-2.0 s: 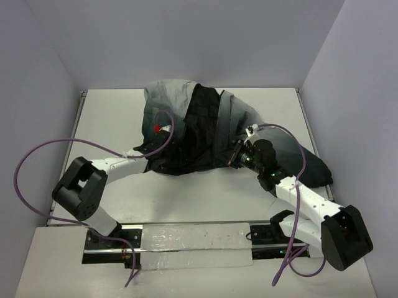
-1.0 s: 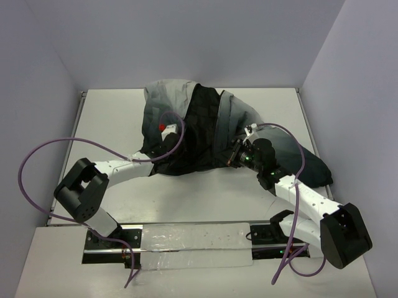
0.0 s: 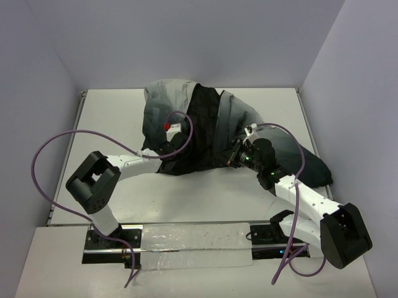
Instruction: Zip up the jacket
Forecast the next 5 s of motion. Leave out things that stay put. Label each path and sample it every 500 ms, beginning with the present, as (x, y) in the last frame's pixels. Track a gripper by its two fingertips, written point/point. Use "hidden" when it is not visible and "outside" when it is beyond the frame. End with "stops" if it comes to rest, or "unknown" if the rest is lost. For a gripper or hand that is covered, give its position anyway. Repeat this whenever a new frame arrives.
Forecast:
robot's left gripper: (179, 158)/(187, 157) (181, 157)/(181, 157) (182, 152)/(182, 152) (191, 150)/(191, 150) (192, 149)/(192, 149) (192, 153)/(192, 153) (192, 150)/(192, 150) (189, 146)/(189, 146) stops
robot's right gripper: (214, 155)/(214, 155) (214, 155)/(214, 155) (210, 151)/(211, 152) (207, 155)/(207, 155) (204, 152)/(205, 152) (206, 143)/(207, 143) (202, 140)/(203, 140) (201, 141)/(201, 142) (199, 143)/(199, 144) stops

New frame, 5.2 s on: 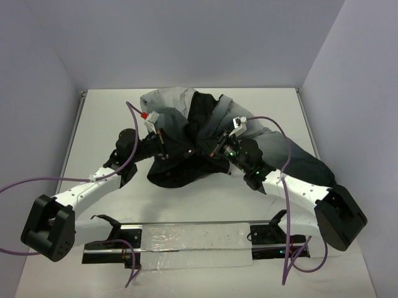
robot's left gripper: (189, 147)/(189, 147) (189, 150)/(189, 150) (191, 151)/(191, 151) (191, 147)/(191, 147) (191, 148)/(191, 148) (190, 149)/(190, 149) (190, 149)/(190, 149) (190, 149)/(190, 149) (191, 154)/(191, 154) (186, 168)/(186, 168) (183, 176)/(183, 176)
robot's right gripper: (197, 140)/(198, 141) (196, 140)/(197, 140) (194, 138)/(194, 139) (193, 137)/(194, 137) (193, 137)/(194, 137) (192, 137)/(193, 137) (191, 136)/(191, 136) (190, 136)/(191, 136) (187, 136)/(195, 137) (200, 157)/(212, 151) (197, 177)/(204, 165)

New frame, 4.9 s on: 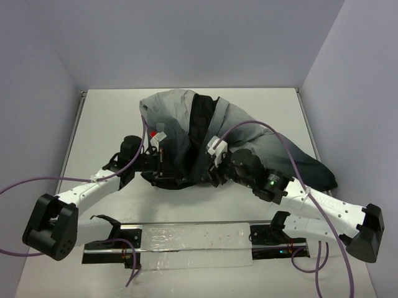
robot's left gripper: (183, 175)/(183, 175) (183, 176)/(183, 176) (183, 176)/(183, 176) (183, 176)/(183, 176) (183, 176)/(183, 176) (183, 176)/(183, 176) (183, 176)/(183, 176) (182, 175)/(183, 175) (168, 167)/(177, 164) (137, 150)/(148, 144) (133, 149)/(142, 140)
robot's right gripper: (201, 173)/(209, 162) (189, 190)/(193, 178) (189, 188)/(192, 177) (189, 183)/(191, 176) (189, 178)/(189, 178) (189, 178)/(189, 178) (189, 174)/(189, 174) (187, 172)/(187, 172) (186, 172)/(186, 172) (179, 180)/(179, 180) (161, 161)/(161, 161)

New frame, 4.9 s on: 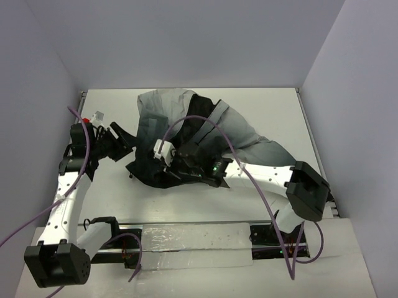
robot's left gripper: (132, 149)/(141, 140) (134, 150)/(139, 142) (144, 169)/(147, 160) (145, 177)/(148, 167) (152, 179)/(154, 171) (153, 175)/(154, 169) (152, 173)/(153, 167) (151, 169)/(151, 169) (151, 169)/(151, 169) (151, 173)/(151, 173) (151, 175)/(151, 175)
robot's right gripper: (164, 165)/(164, 165) (153, 156)/(153, 156) (159, 171)/(159, 171) (158, 169)/(158, 169) (158, 169)/(158, 169) (157, 168)/(157, 168) (157, 168)/(157, 168) (157, 168)/(157, 168) (156, 166)/(156, 166) (157, 163)/(157, 163) (165, 149)/(165, 149)

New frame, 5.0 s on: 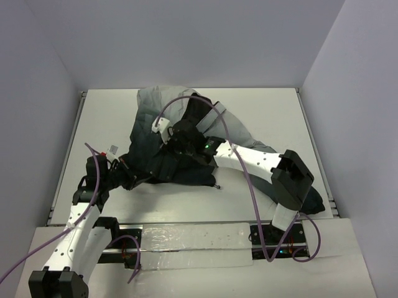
grey and black jacket: (201, 142) (205, 139) (208, 135) (231, 132) (230, 133) (230, 133) (230, 133) (230, 134) (231, 134) (224, 135) (203, 137)
robot's left gripper: (151, 175)/(151, 175) (147, 163)/(147, 163) (131, 110)/(131, 110) (88, 71)/(88, 71) (157, 120)/(169, 111) (161, 121)/(174, 114) (166, 119)/(178, 113) (171, 120)/(183, 114) (177, 126)/(180, 124) (159, 109)/(159, 109) (125, 115)/(125, 115)
robot's right gripper: (165, 149)/(165, 149) (191, 109)/(191, 109) (230, 84)/(230, 84) (243, 84)/(243, 84) (239, 101)/(239, 101) (239, 104)/(239, 104) (239, 104)/(239, 104) (238, 104)/(238, 104) (238, 104)/(238, 104) (237, 106)/(237, 106) (222, 114)/(222, 114)

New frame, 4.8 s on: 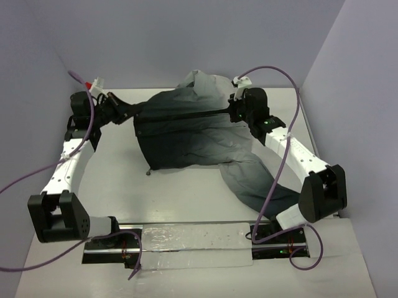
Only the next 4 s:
grey and black jacket: (210, 135) (194, 139) (187, 138) (178, 135) (187, 142) (192, 149) (191, 146) (192, 145) (195, 145)
robot's left gripper: (140, 108)/(140, 108) (120, 118)/(120, 118) (108, 115)/(108, 115) (95, 100)/(95, 100) (88, 74)/(88, 74) (105, 119)/(105, 119) (100, 119)/(100, 119) (99, 109)/(99, 109) (92, 81)/(108, 70)
robot's right gripper: (228, 109)/(228, 109) (221, 116)/(221, 116) (235, 107)/(235, 107) (231, 107)/(231, 107) (266, 72)/(266, 72) (248, 137)/(248, 137) (264, 118)/(264, 118) (269, 110)/(269, 110) (280, 84)/(302, 92)

